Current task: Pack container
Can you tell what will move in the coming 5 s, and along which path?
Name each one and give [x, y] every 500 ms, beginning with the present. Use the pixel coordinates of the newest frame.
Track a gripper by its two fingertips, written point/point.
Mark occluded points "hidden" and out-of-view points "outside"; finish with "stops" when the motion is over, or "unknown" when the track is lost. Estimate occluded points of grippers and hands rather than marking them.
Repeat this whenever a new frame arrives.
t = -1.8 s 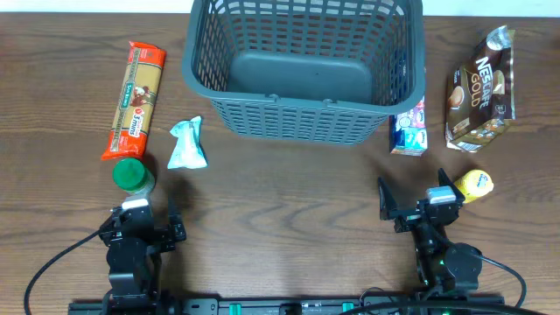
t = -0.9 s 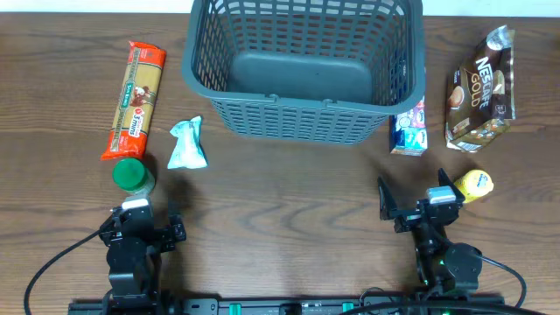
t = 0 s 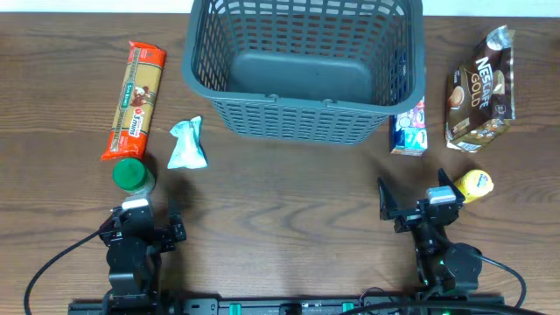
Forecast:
right gripper: [380, 178]/[441, 169] [380, 178]/[441, 169] [380, 178]/[441, 169] [381, 178]/[442, 169] [393, 177]/[456, 177] [443, 140]/[503, 143] [472, 77]/[523, 80] [475, 59]/[522, 62] [452, 61]/[496, 64] [434, 74]/[472, 76] [419, 80]/[458, 82]

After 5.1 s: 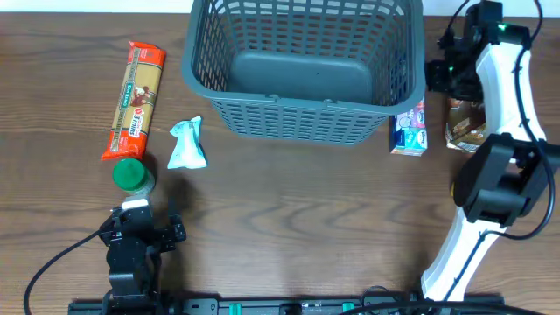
blue Kleenex tissue multipack: [408, 105] [408, 105] [409, 104] [414, 101] [433, 74] [463, 51] [437, 37] [390, 25] [354, 16] [324, 40] [308, 62]
right gripper: [416, 81]/[455, 82] [407, 88]/[444, 90] [400, 94]/[434, 96] [398, 93]/[431, 93] [417, 71]/[450, 73] [446, 49]/[481, 54] [421, 36]/[458, 32] [382, 31]/[412, 16] [361, 31]/[378, 9] [330, 58]/[346, 34] [317, 77]/[330, 53]

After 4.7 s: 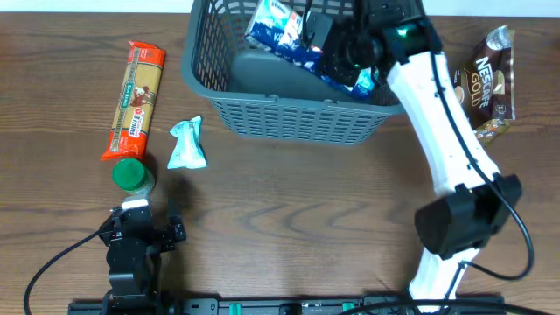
blue Kleenex tissue multipack: [312, 49] [306, 70] [301, 88] stops
right gripper: [318, 68]/[333, 44] [317, 83]/[329, 59] [334, 91]/[347, 72] [428, 75]/[452, 71] [522, 60]/[557, 70] [495, 71]/[530, 81] [465, 84]/[508, 95] [457, 94]/[502, 105] [462, 101]/[491, 107] [465, 101]/[486, 105] [464, 98]/[484, 101]

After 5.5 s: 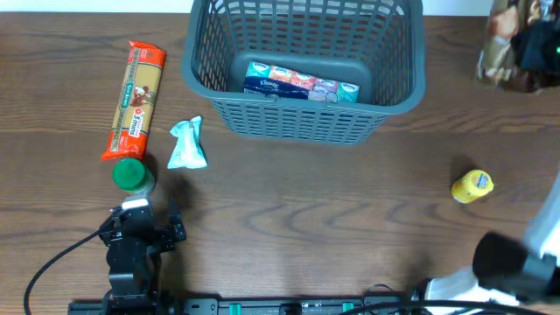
blue Kleenex tissue multipack: [301, 88] [301, 88] [301, 88] [301, 88] [301, 89] [303, 96] [306, 107] [307, 115] stops
brown Nescafe Gold bag: [522, 37] [416, 19] [372, 33] [329, 46] [317, 53] [310, 53] [307, 55] stops
right gripper: [514, 44]/[534, 53] [404, 23]/[422, 42] [368, 39]/[384, 45] [333, 56]/[347, 48] [323, 65]/[342, 47] [341, 54]/[362, 27] [421, 39]/[441, 15] [500, 54]/[526, 56] [504, 89]/[531, 126] [493, 121]/[516, 162] [481, 138]/[502, 177]

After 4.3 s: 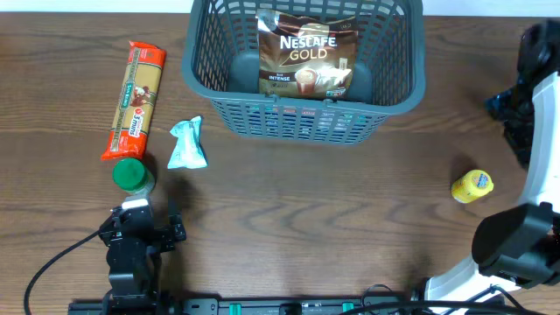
right gripper: [497, 114]/[522, 156] [486, 131]/[508, 171] [475, 149]/[493, 187] [464, 166]/[479, 202] [470, 167]/[482, 205] [475, 168]/[484, 207] [470, 167]/[477, 206] [471, 171]/[476, 194] [470, 169]/[477, 201] [468, 165]/[476, 206] [466, 162]/[475, 208]

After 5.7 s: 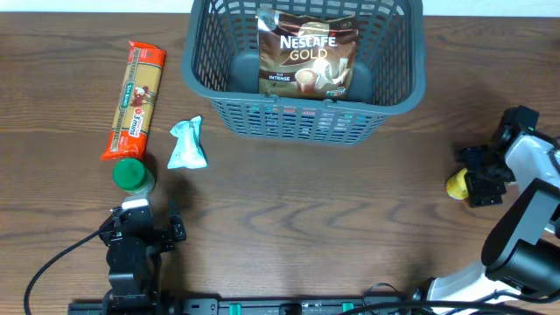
small yellow bottle: [466, 183] [463, 181] [463, 180] [463, 179] [469, 170] [478, 121] [478, 63] [451, 20] [393, 19] [369, 38] [354, 49]
right gripper: [465, 164]/[473, 205] [460, 169]/[466, 194] [461, 168]/[468, 193] [462, 166]/[469, 192] [468, 157]/[475, 183] [476, 108]/[486, 135] [474, 49]/[486, 77] [444, 6]/[456, 34] [389, 6]/[397, 34] [365, 25]/[371, 51] [350, 37]/[355, 61]

